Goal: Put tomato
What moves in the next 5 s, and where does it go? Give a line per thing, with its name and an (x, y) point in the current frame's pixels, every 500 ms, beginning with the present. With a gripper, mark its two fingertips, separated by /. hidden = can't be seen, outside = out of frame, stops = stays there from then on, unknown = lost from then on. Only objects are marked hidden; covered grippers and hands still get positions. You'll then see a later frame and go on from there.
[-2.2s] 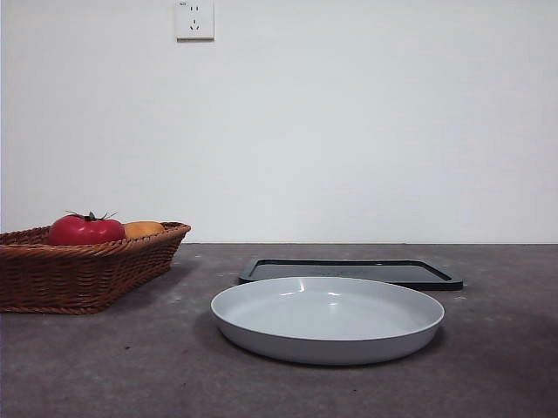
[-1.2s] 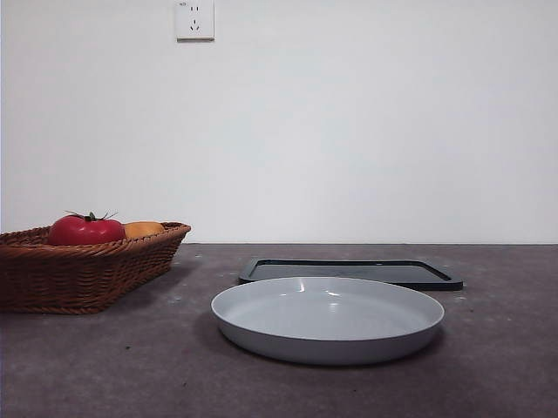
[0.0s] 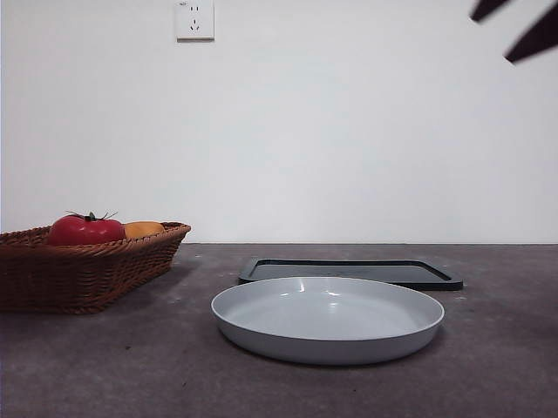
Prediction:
red tomato: (86, 244) (86, 244) (86, 244) (86, 244) (86, 244) (88, 244) (81, 244) (76, 243) (83, 222) (142, 146) (230, 157)
left gripper: outside (0, 17)/(67, 10) (0, 128)/(83, 119) (45, 175)/(126, 168) (53, 195)/(127, 195) (60, 228)/(131, 232) (50, 241)/(121, 243) (44, 249)/(114, 251) (53, 232)/(119, 236) (112, 161)/(179, 163) (197, 175)/(273, 177)
right gripper: (473, 19)/(508, 60) (526, 81)/(555, 127) (529, 84)/(556, 131) (529, 84)/(556, 131) (529, 85)/(556, 131) (531, 86)/(556, 132) (533, 87)/(556, 133) (533, 88)/(556, 134) (531, 85)/(556, 132) outside outside

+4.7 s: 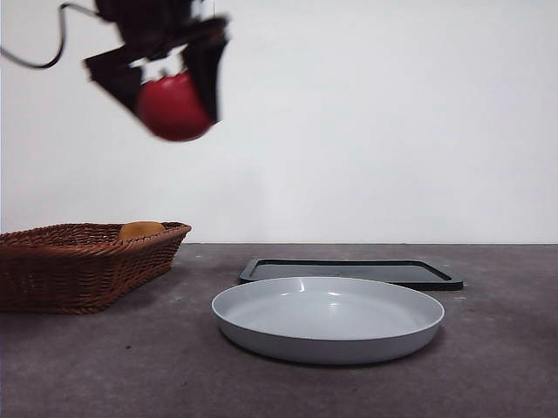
red tomato: (176, 107) (264, 189) (319, 256) (318, 283) (333, 284) (334, 285) (334, 285) (334, 288) (338, 290) (343, 284) (344, 258)
left gripper: (146, 124)/(215, 123) (229, 207)/(309, 211) (280, 272)/(368, 282) (277, 294)/(372, 308) (281, 180)/(374, 156) outside outside outside outside outside outside
right gripper: outside outside outside outside outside (434, 104)/(537, 172) (342, 133)/(437, 174) (300, 231)/(389, 244) (287, 281)/(379, 278) (299, 287)/(382, 276) (311, 259)/(375, 254)

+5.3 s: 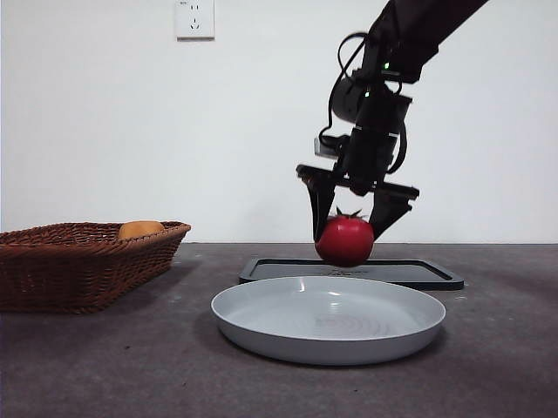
right gripper: (317, 242)/(371, 241) (315, 224)/(371, 226) (315, 109)/(377, 118) (315, 61)/(383, 70) outside outside outside outside outside outside outside

